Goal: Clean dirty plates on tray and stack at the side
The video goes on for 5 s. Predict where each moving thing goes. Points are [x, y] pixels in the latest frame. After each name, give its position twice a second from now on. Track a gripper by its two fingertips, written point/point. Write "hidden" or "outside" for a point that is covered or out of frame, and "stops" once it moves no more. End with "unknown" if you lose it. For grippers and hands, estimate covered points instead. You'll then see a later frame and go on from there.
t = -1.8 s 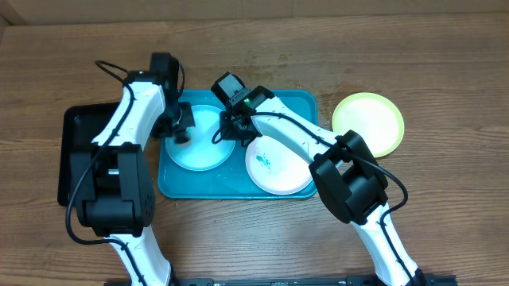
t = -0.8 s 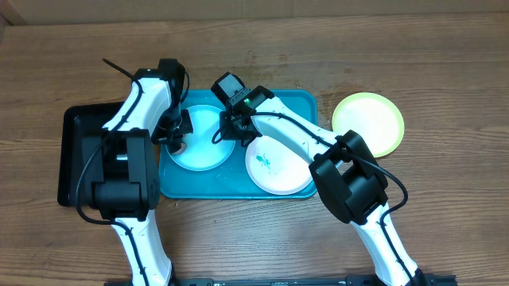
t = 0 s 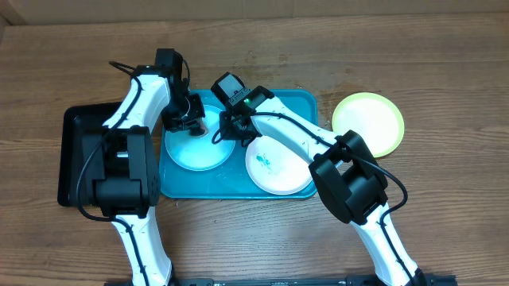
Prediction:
light blue plate: [200, 137] [206, 137] [211, 104] [197, 77] [234, 94] [314, 106] [344, 112] [363, 118] stops
green and pink sponge: [196, 125] hidden [118, 126] [91, 138] [102, 133] [115, 126] [126, 122] [133, 119] stops
robot's left gripper: [195, 127]/[196, 126] [145, 149]/[145, 149] [114, 125]/[114, 125] [84, 141]/[84, 141] [95, 136]/[95, 135] [113, 126]/[113, 126] [130, 118]/[130, 118] stops
robot's right gripper: [237, 133]/[237, 133] [240, 133]/[240, 133] [247, 82]/[247, 82] [211, 64]/[211, 64] [238, 80]/[238, 80] [349, 91]/[349, 91] [397, 118]/[399, 119] [399, 119]/[405, 121] [320, 111]/[340, 111] [318, 109]/[321, 108] [338, 110]/[338, 110]

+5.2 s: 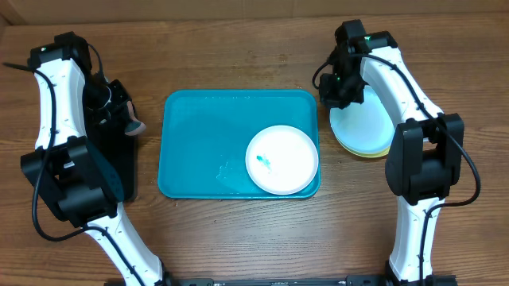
white plate: [282, 160] [282, 160] [282, 159] [282, 157] [282, 149] [282, 148] [280, 149] [266, 154] [261, 150] [254, 140] [250, 135]
green and pink sponge: [133, 119] [133, 119] [133, 119] [133, 119] [133, 119] [133, 119] [137, 119] [156, 116] [197, 120] [233, 122] [240, 126]
robot's left gripper: [130, 120]/[130, 119] [130, 120]/[130, 120] [130, 120]/[130, 120] [130, 120]/[130, 120] [130, 119]/[130, 119] [130, 119]/[130, 119] [130, 120]/[130, 119] [148, 116]/[149, 116] [197, 121]/[198, 121] [234, 123]/[234, 123] [252, 137]/[252, 137]
robot's right gripper: [326, 105]/[326, 105] [334, 116]/[334, 116] [302, 119]/[322, 118] [290, 144]/[309, 136] [290, 145]/[302, 140] [295, 118]/[310, 111] [299, 142]/[314, 136] [288, 140]/[293, 139] [295, 150]/[297, 150] [285, 137]/[285, 137] [283, 136]/[283, 136]

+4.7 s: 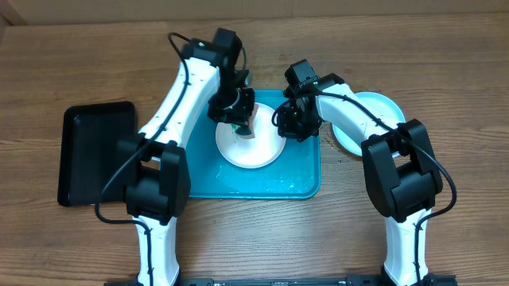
white plate: [251, 135] [249, 134] [248, 134] [248, 134] [247, 134] [245, 135] [247, 135] [247, 134] [248, 136] [241, 117] [234, 96]
green and pink sponge: [247, 122] [236, 129] [225, 127] [231, 123] [238, 125] [212, 111] [246, 115] [248, 119] [215, 100] [138, 107] [99, 137]
robot's left gripper: [246, 123]/[246, 123] [251, 136]/[251, 136] [218, 127]/[219, 127] [256, 112]/[256, 112] [235, 123]/[235, 123] [206, 112]/[206, 112] [248, 113]/[248, 113] [244, 122]/[245, 122] [213, 103]/[213, 103] [139, 91]/[139, 91] [88, 140]/[88, 140]
robot's right gripper: [284, 136]/[284, 136] [283, 136]/[283, 136] [283, 138]/[283, 138] [283, 138]/[283, 138] [283, 137]/[283, 137] [280, 139]/[280, 139] [281, 137]/[281, 137] [282, 137]/[282, 137] [280, 137]/[280, 137] [281, 115]/[281, 115] [261, 89]/[261, 89]

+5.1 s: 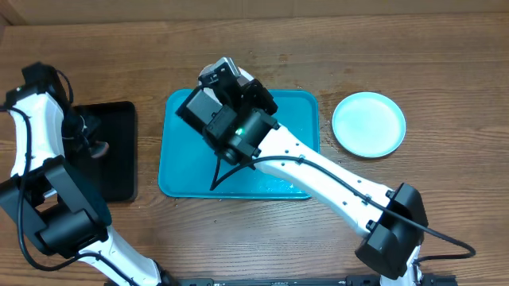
white plate: [233, 91] [249, 89] [237, 106] [237, 127] [330, 108] [362, 114] [368, 123] stops
green and pink sponge: [94, 144] [111, 153] stops
robot's left gripper: [92, 142]/[92, 142] [101, 149]/[108, 141] [78, 131]/[98, 107] [77, 135]/[103, 103] stops
robot's right gripper: [263, 86]/[263, 86] [272, 76]/[272, 76] [259, 85]/[259, 85] [259, 102]/[259, 102] [369, 91]/[369, 91] [414, 123]/[414, 123] [388, 122]/[420, 140] [381, 132]/[422, 145] [370, 176]/[416, 175] [368, 166]/[414, 163] [353, 168]/[393, 155]

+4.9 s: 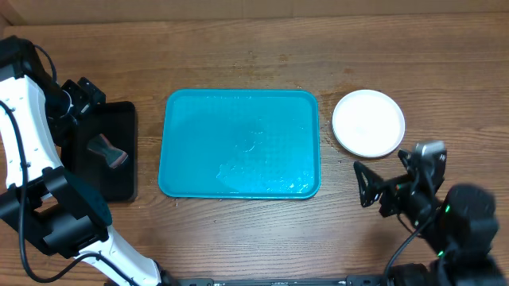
robot's left gripper: [78, 135]/[104, 103] [78, 135]/[104, 103] [78, 135]/[104, 103] [78, 135]/[104, 103] [78, 135]/[104, 103] [77, 136]/[103, 104] [86, 121]/[125, 99] [127, 140]/[173, 141] [137, 158]/[181, 160] [141, 168]/[183, 169] [143, 168]/[185, 169]
robot's right gripper: [355, 163]/[397, 152] [353, 170]/[394, 155] [365, 160]/[408, 154] stops

